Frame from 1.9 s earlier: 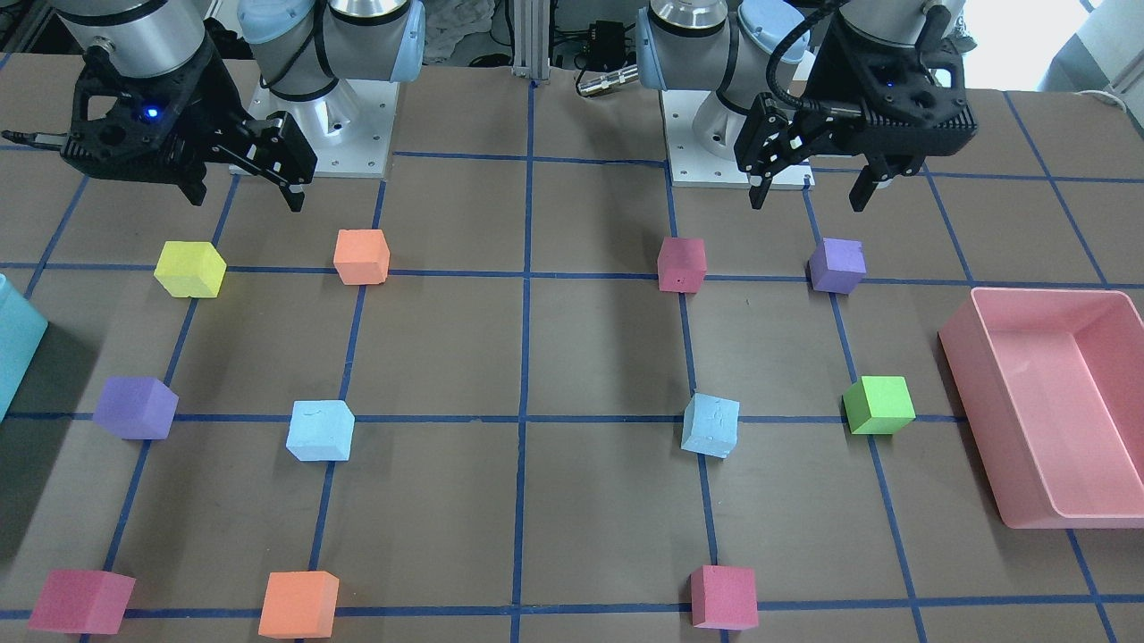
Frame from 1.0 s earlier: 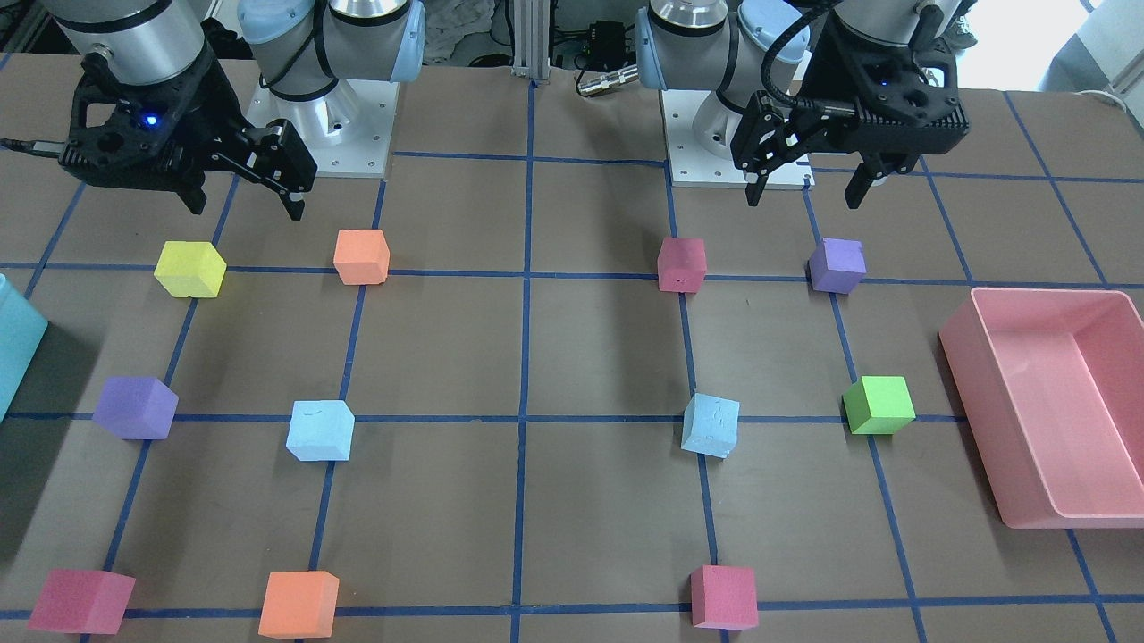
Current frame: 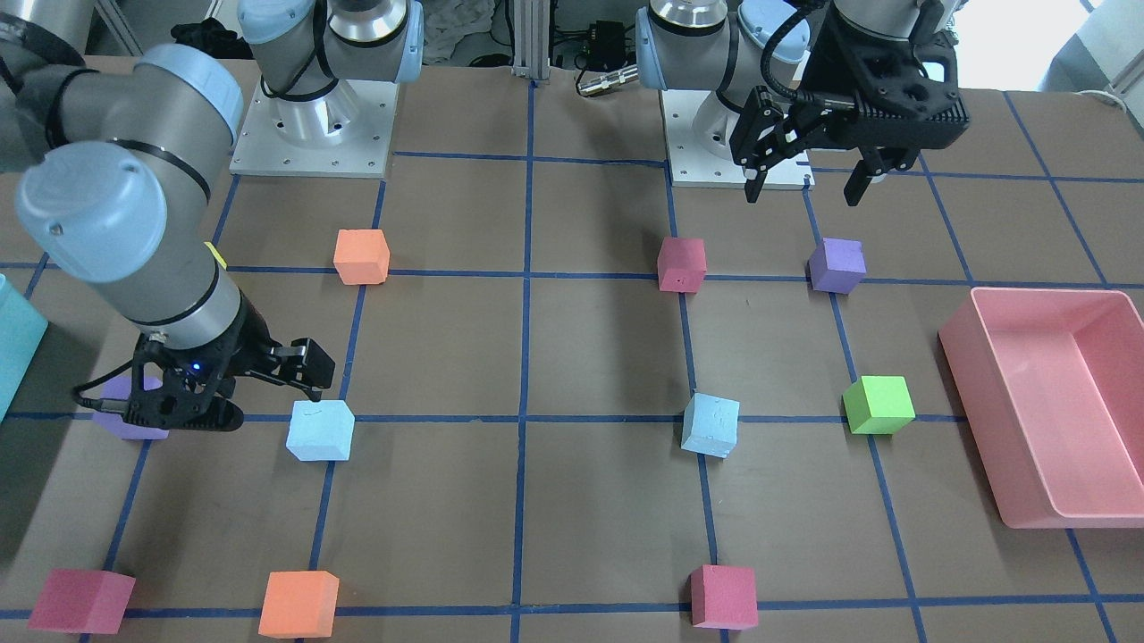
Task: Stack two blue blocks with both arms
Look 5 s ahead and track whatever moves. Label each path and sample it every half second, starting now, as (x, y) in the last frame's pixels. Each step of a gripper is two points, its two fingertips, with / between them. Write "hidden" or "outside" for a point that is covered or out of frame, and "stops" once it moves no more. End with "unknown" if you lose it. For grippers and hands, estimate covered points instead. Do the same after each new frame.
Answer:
light blue block: (320, 430) (320, 430) (320, 430) (344, 423) (389, 409) (434, 394) (471, 379) (501, 363) (516, 358) (521, 359) (527, 361)
robot's left gripper: (845, 201)/(753, 198) (843, 202)/(752, 199) (843, 204)/(752, 200) (842, 205)/(751, 202) (835, 202)/(746, 198) (809, 256)/(728, 247) (802, 357)/(724, 342) (789, 399)/(715, 384) (766, 422)/(697, 414) (743, 422)/(680, 416) (728, 421)/(688, 417)
robot's right gripper: (316, 392)/(235, 389) (338, 425)/(266, 422) (348, 432)/(280, 429) (355, 435)/(293, 432) (344, 438)/(303, 436) (429, 404)/(388, 401) (511, 371)/(472, 366) (531, 355)/(495, 350) (539, 350)/(503, 345) (545, 357)/(509, 353) (557, 364)/(497, 358)

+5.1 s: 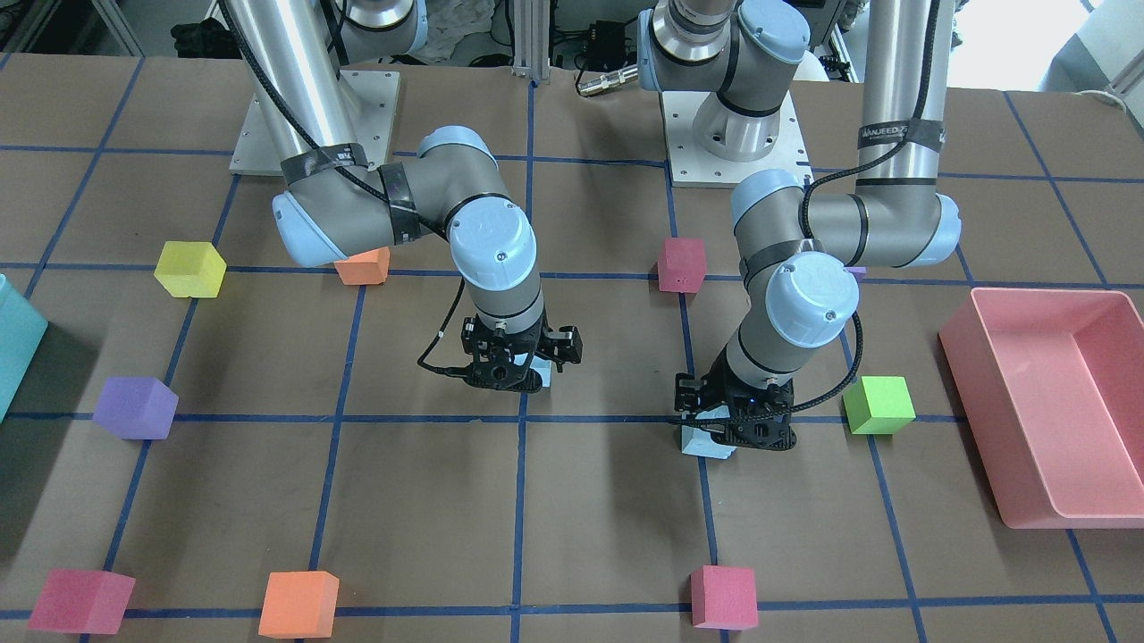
light blue block: (710, 425) (658, 407) (606, 389) (564, 372) (548, 359) (533, 346) (532, 339) stops
robot's left gripper: (727, 422)/(690, 418) (721, 425)/(681, 421) (650, 393)/(613, 388) (576, 360)/(540, 356) (556, 342)/(521, 337) (553, 337)/(518, 333) (551, 330)/(516, 327) (548, 334)/(514, 330) (559, 332)/(502, 326) (565, 317)/(496, 308) (691, 289)/(611, 278)
robot's right gripper: (556, 365)/(495, 359) (509, 369)/(440, 363) (404, 327)/(327, 319) (333, 281)/(249, 265) (312, 272)/(223, 254) (313, 268)/(223, 252) (334, 266)/(246, 254) (321, 260)/(232, 249) (294, 254)/(204, 242) (294, 244)/(204, 233) (295, 244)/(204, 233)

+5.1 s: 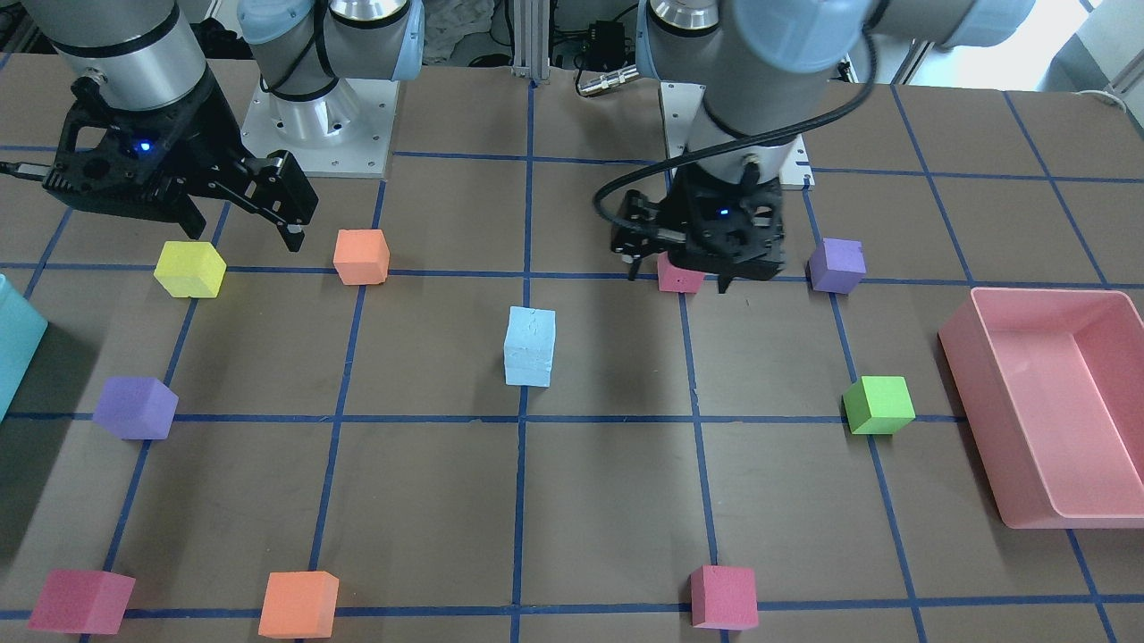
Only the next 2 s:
robot's left gripper: (716, 286)/(635, 275) (841, 256)/(753, 245) (835, 245)/(750, 234) (858, 231)/(769, 223) (856, 231)/(768, 224)

